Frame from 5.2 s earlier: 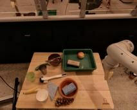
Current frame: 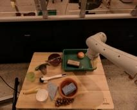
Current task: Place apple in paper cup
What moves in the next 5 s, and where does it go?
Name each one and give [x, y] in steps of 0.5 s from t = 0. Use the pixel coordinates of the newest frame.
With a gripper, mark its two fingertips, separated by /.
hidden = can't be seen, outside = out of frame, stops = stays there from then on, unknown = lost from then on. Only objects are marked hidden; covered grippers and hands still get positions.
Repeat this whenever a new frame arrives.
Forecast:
robot's right gripper: [94, 69]/[87, 57] [92, 67]/[85, 56] [91, 66]/[85, 54] [91, 65]/[85, 54] [91, 64]/[84, 53] [90, 63]/[83, 53] [89, 62]/[82, 53] [90, 60]/[80, 53] [90, 60]/[80, 52] [90, 59]/[79, 53] [89, 58]/[78, 54]

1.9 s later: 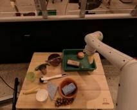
robot's right gripper: [91, 64]/[84, 53] [89, 63]/[83, 53] [89, 63]/[82, 53] [90, 61]/[80, 53] [90, 60]/[80, 52] [90, 59]/[79, 53] [89, 59]/[78, 54] [89, 58]/[78, 54] [87, 59]/[77, 55] stops

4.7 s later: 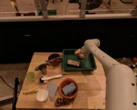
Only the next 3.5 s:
robot's right gripper: [87, 58]/[76, 55] [87, 58]/[76, 55] [85, 58]/[79, 56] [82, 57]/[81, 57] [82, 56]/[82, 56] [82, 55]/[81, 55] [82, 56]/[80, 56] [82, 56]/[79, 55]

